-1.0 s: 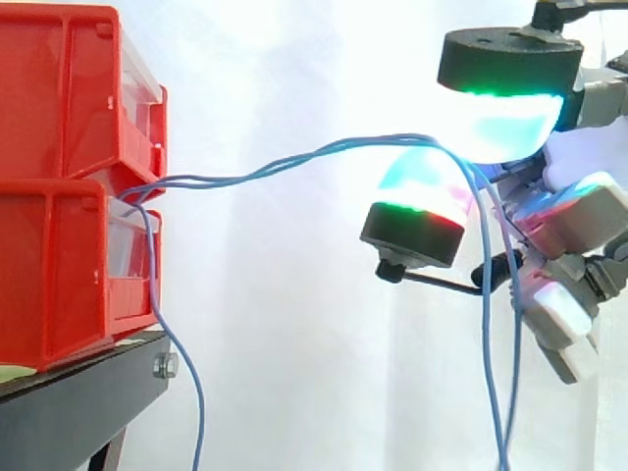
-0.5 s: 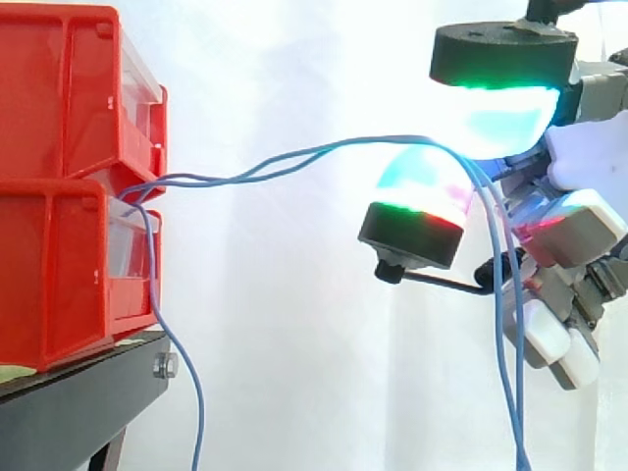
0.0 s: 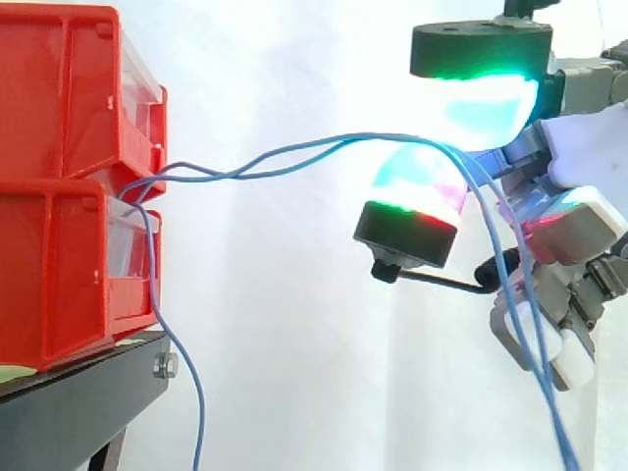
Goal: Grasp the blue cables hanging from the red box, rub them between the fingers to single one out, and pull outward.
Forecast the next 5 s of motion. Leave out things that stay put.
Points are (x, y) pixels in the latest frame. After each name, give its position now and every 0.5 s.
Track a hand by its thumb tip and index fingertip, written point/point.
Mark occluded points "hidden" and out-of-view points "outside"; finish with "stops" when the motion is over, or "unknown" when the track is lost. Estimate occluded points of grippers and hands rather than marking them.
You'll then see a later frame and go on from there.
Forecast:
blue cable: (422, 140) (418, 116) (424, 100) (425, 99) (441, 99) (446, 101) (446, 102) (422, 151) (397, 200) (390, 198) (387, 182)
blue cable: (417, 139) (410, 116) (417, 100) (261, 280) (154, 331) (169, 331) stops
five-fingered robot hand: (444, 123)/(422, 153) (431, 96)/(417, 130) (420, 47)/(418, 111) (433, 56)/(425, 110) (440, 77)/(434, 110) (431, 76)/(434, 109) (430, 79)/(436, 111) (433, 136)/(434, 164) (436, 193)/(432, 217) (422, 192)/(417, 215) (414, 176)/(408, 198)

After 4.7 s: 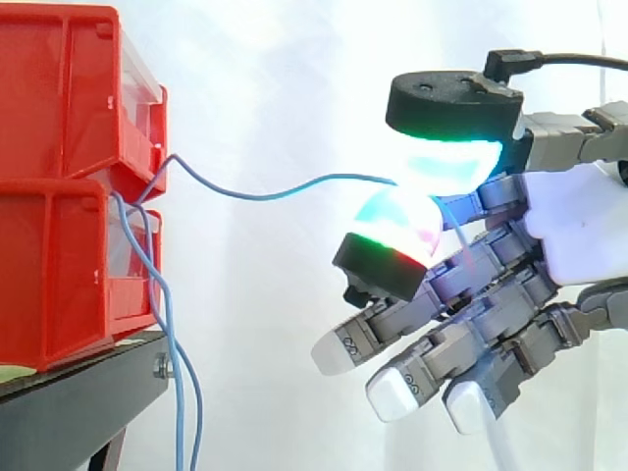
blue cable: (388, 182) (386, 182) (383, 182) (379, 279) (376, 297) (373, 288) stops
five-fingered robot hand: (413, 175)/(407, 197) (414, 176)/(408, 199) (415, 177)/(408, 200) (468, 298)/(458, 317) (479, 321)/(466, 339) (475, 311)/(461, 329) stops

